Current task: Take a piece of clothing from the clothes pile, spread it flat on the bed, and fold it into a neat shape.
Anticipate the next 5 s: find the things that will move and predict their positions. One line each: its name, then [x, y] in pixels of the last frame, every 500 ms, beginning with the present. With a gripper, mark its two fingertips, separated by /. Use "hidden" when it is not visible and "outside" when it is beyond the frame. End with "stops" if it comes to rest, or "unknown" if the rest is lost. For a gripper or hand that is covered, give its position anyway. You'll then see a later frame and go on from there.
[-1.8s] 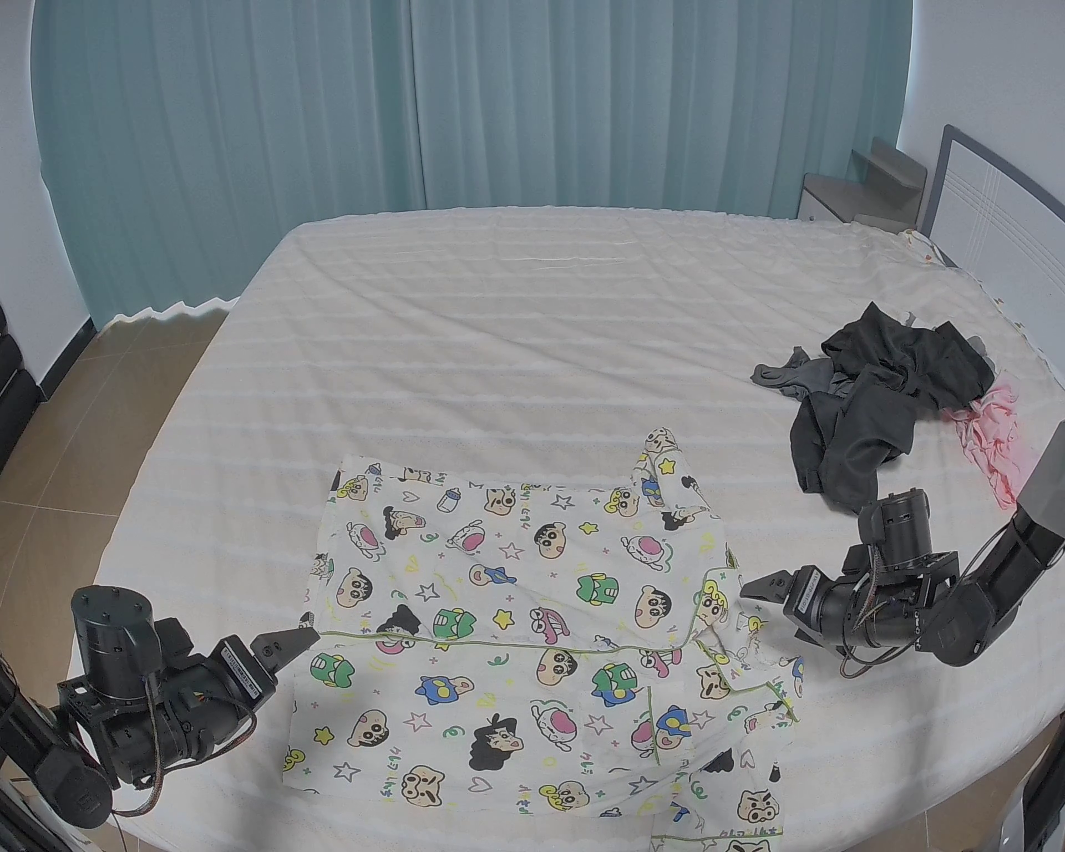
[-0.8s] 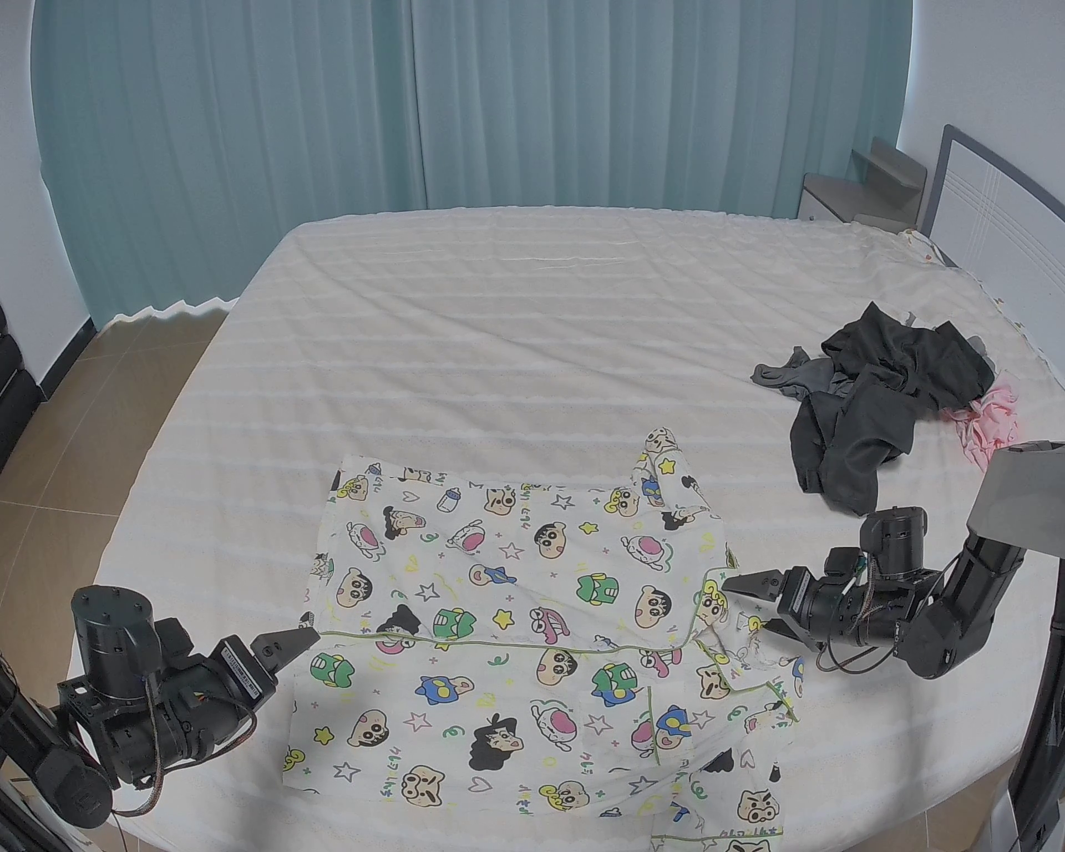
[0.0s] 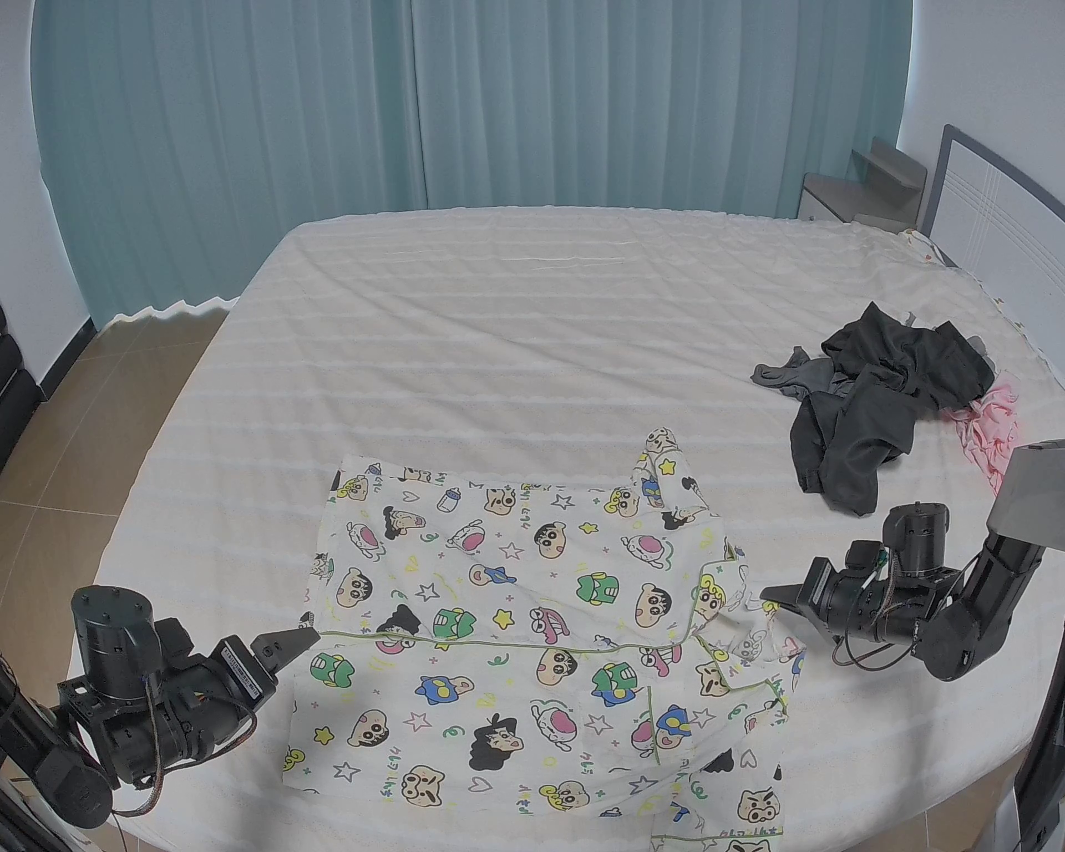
robot's right gripper: [763, 586]/[764, 587] [803, 567]/[805, 569] [820, 571]/[823, 571] [811, 580]/[824, 581] [791, 542]/[851, 558] [745, 558]/[799, 592] [771, 573]/[814, 614] [757, 528]/[799, 573] [748, 521]/[788, 567] [756, 505]/[797, 553] [706, 485]/[762, 526]

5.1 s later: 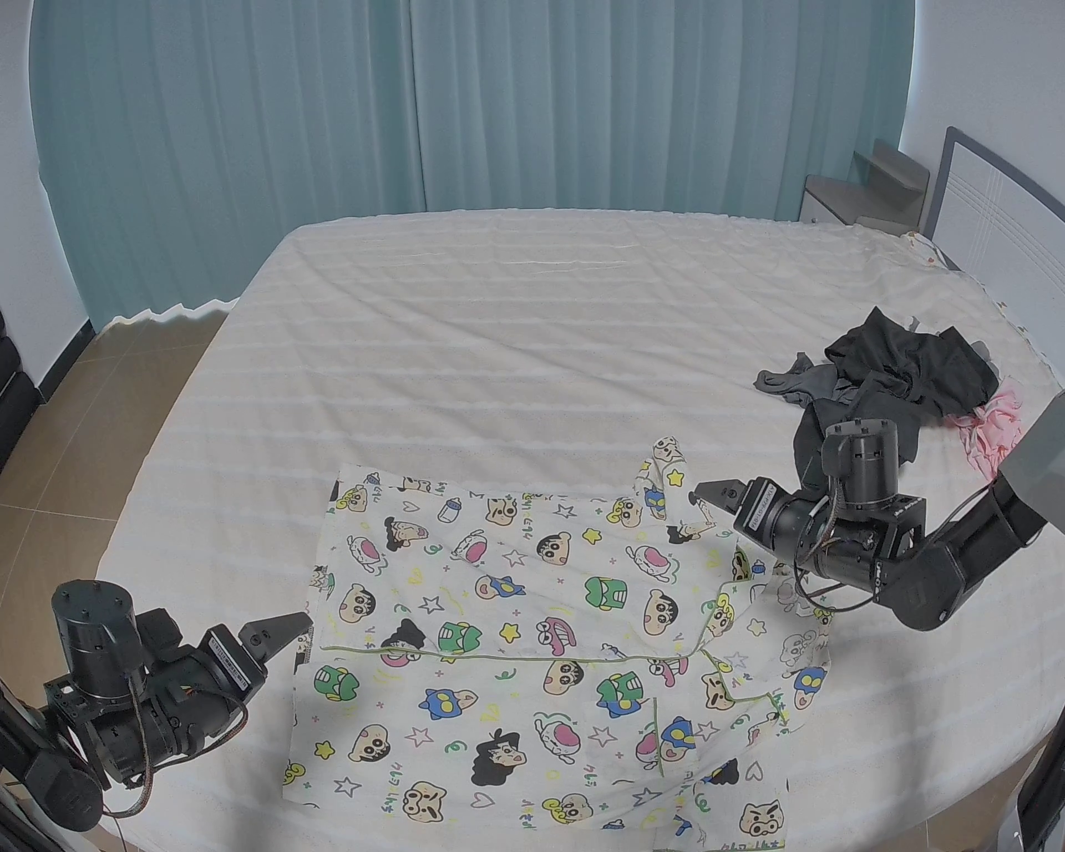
robot's right gripper: [700, 481]/[758, 523] [677, 467]/[738, 500] [666, 457]/[732, 475] [672, 473]/[701, 478] [701, 443]/[704, 444] [699, 433]/[713, 436] [678, 453]/[744, 463] [688, 505]/[750, 511] [731, 509]/[734, 510] [753, 519]/[756, 520] [762, 533]/[779, 537]

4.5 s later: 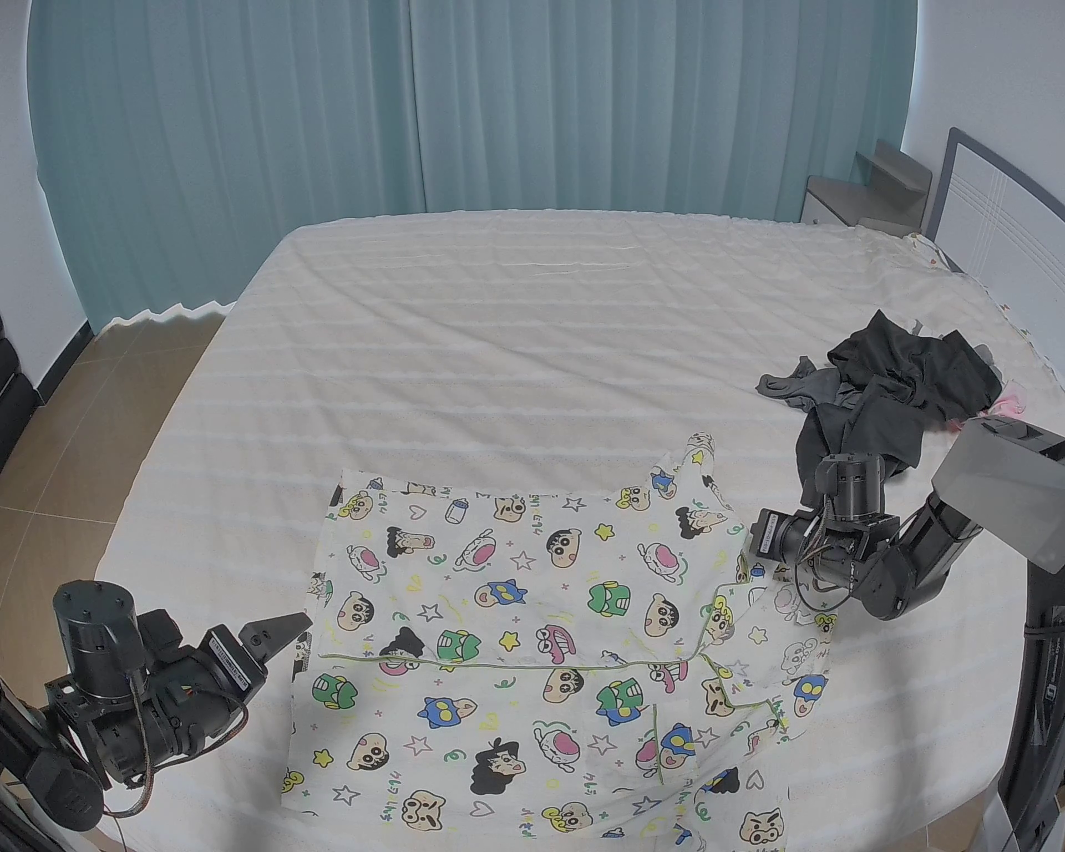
white cartoon-print pajama shirt: [553, 664] [553, 649] [554, 634] [554, 619] [555, 595] [555, 571] [556, 547] stops
robot's left gripper: [261, 672]/[302, 620] [264, 674]/[305, 621] [281, 683]/[324, 632] [294, 726]/[352, 683] [296, 739]/[354, 694] [314, 702]/[370, 651] [313, 678]/[368, 628] [323, 668]/[373, 628] [340, 660]/[343, 658] [310, 653]/[312, 651] [304, 658]/[316, 647]
robot's right gripper: [753, 519]/[756, 520] [762, 533]/[779, 537] [787, 613]/[850, 623] [790, 630]/[850, 652] [774, 659]/[838, 677] [772, 655]/[835, 674] [772, 654]/[835, 672] [772, 654]/[835, 673] [760, 667]/[821, 687] [736, 678]/[797, 692] [728, 694]/[789, 703]

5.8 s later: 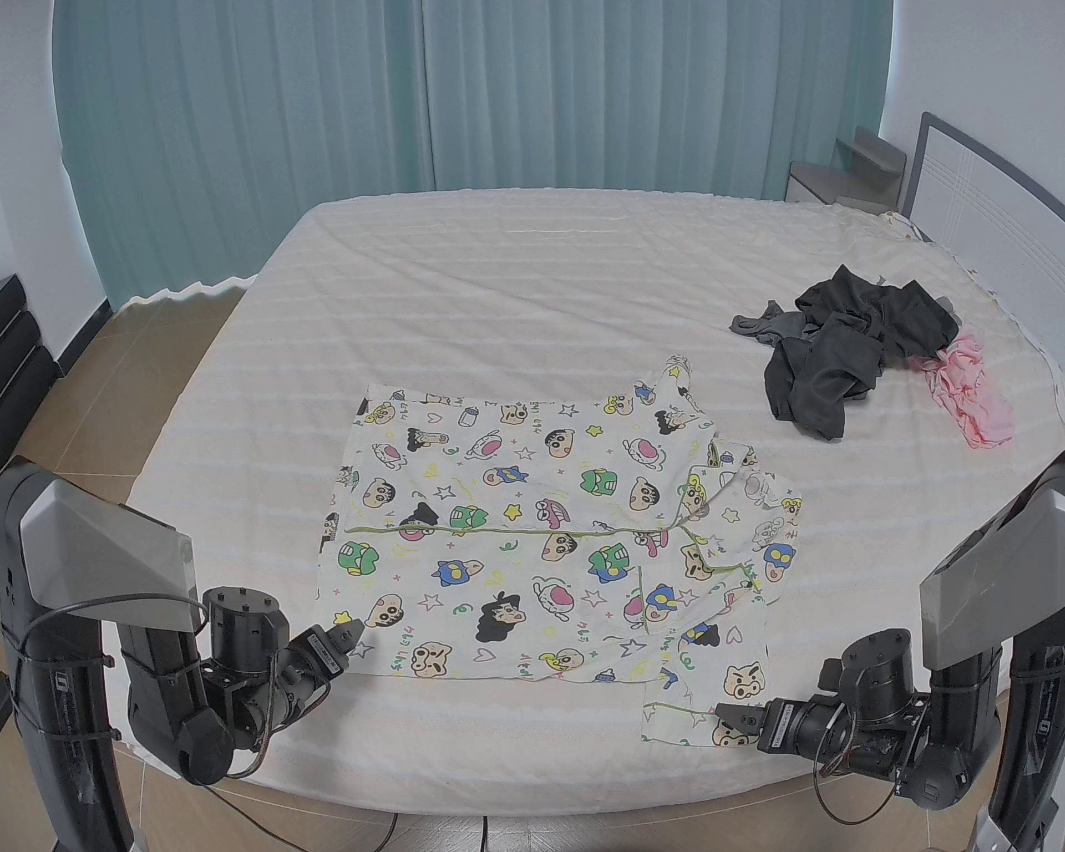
white cartoon-print pajama shirt: [556, 547] [556, 547] [553, 547] [550, 546] [547, 546] [546, 546] [539, 554] [536, 572] [534, 587] [532, 602] [532, 589]
robot's left gripper: [299, 660]/[355, 622] [321, 654]/[352, 634] [328, 652]/[331, 651] [315, 644]/[317, 642] [303, 637]/[305, 635] [302, 639]/[305, 637] [298, 668]/[301, 667] [294, 702]/[297, 700] [290, 722]/[293, 721] [287, 745]/[290, 743] [292, 700]/[295, 698]
robot's right gripper: [720, 700]/[783, 707] [717, 703]/[780, 709] [715, 706]/[779, 710] [702, 706]/[769, 701] [694, 716]/[759, 708] [730, 716]/[733, 715] [739, 728]/[743, 727] [748, 748]/[752, 747] [757, 766]/[761, 766] [760, 787]/[765, 786] [754, 734]/[758, 734]

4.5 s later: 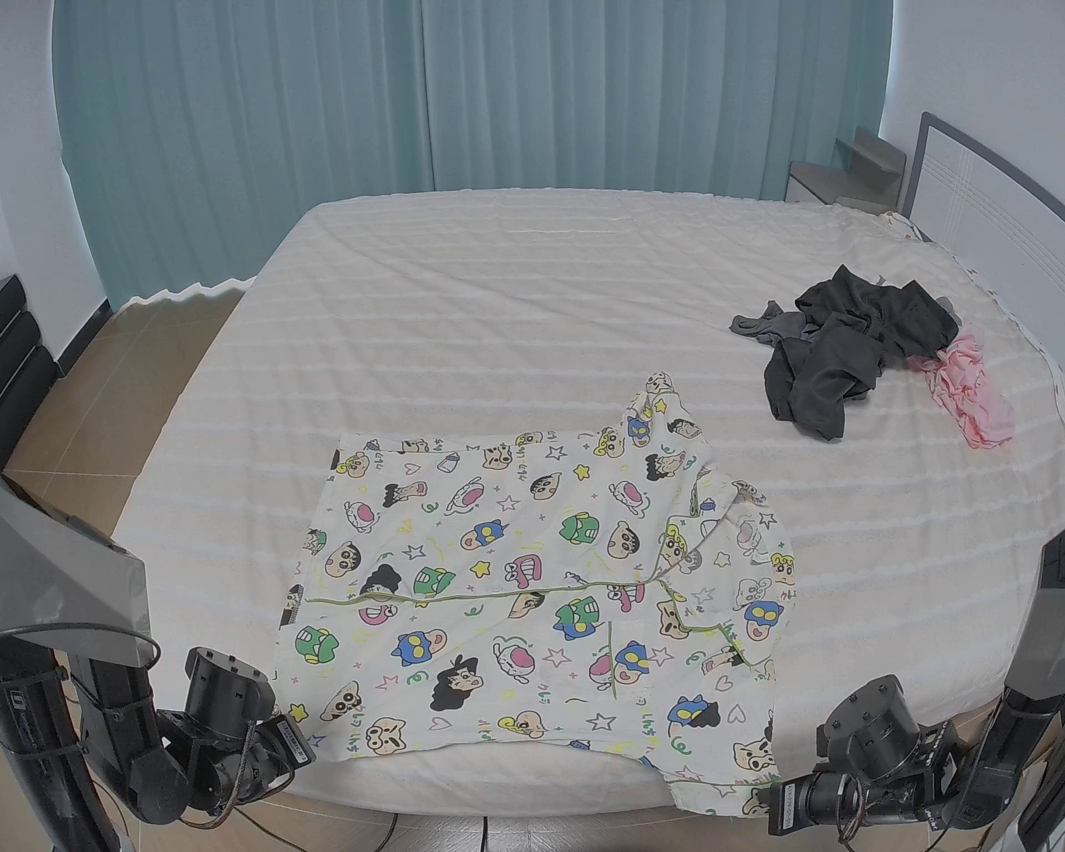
white cartoon-print pajama shirt: [532, 602] [532, 589] [538, 561] [541, 542] stops
robot's left gripper: [287, 745]/[290, 743] [292, 700]/[295, 698] [303, 606]/[306, 604] [314, 560]/[316, 557] [301, 575]/[332, 543] [268, 575]/[307, 515] [263, 598]/[278, 519] [259, 623]/[265, 537] stops
robot's right gripper: [760, 787]/[765, 786] [754, 734]/[758, 734] [757, 623]/[760, 624] [748, 561]/[751, 562] [725, 553]/[765, 568] [739, 533]/[796, 560] [712, 555]/[762, 597] [682, 565]/[730, 608] [683, 572]/[719, 605] [706, 577]/[708, 579] [700, 518]/[703, 521]

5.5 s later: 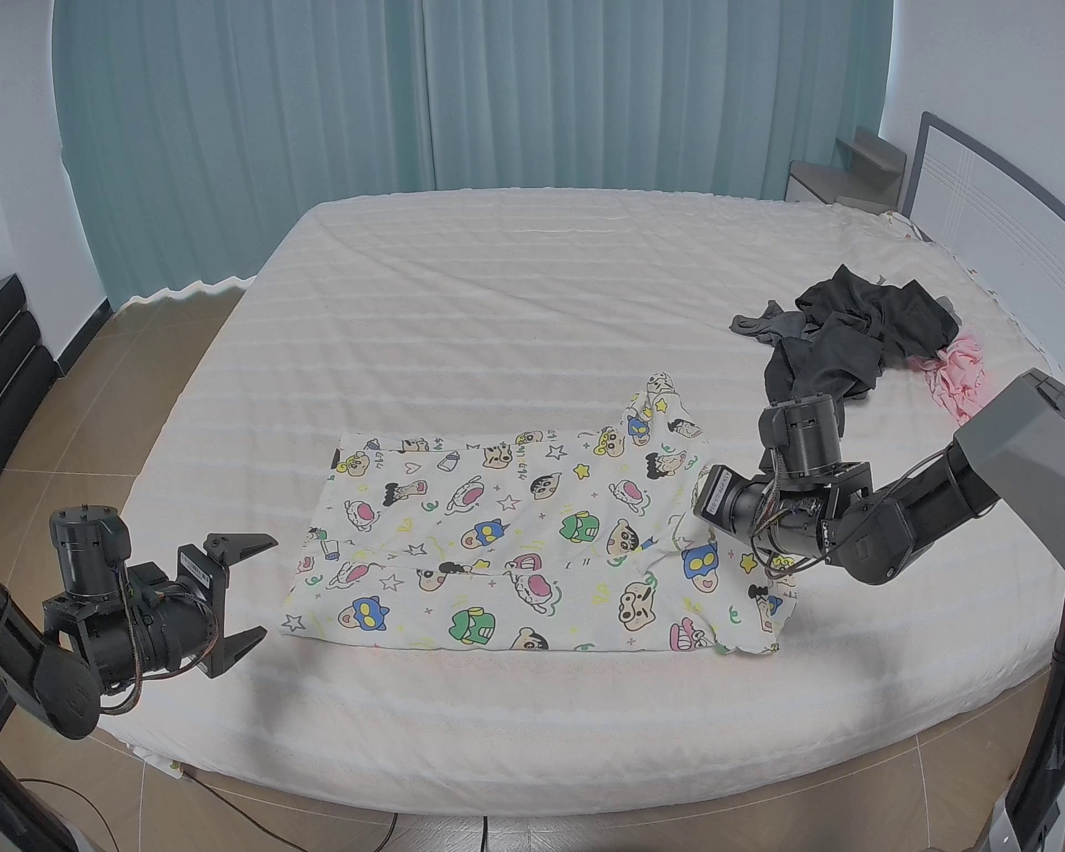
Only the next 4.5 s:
robot's right gripper: [698, 498]/[702, 500] [705, 538]/[709, 540] [704, 604]/[708, 606] [685, 629]/[730, 650] [710, 574]/[776, 611] [737, 562]/[798, 598] [750, 586]/[758, 591] [770, 618]/[773, 619] [755, 628]/[789, 646] [689, 600]/[755, 627]

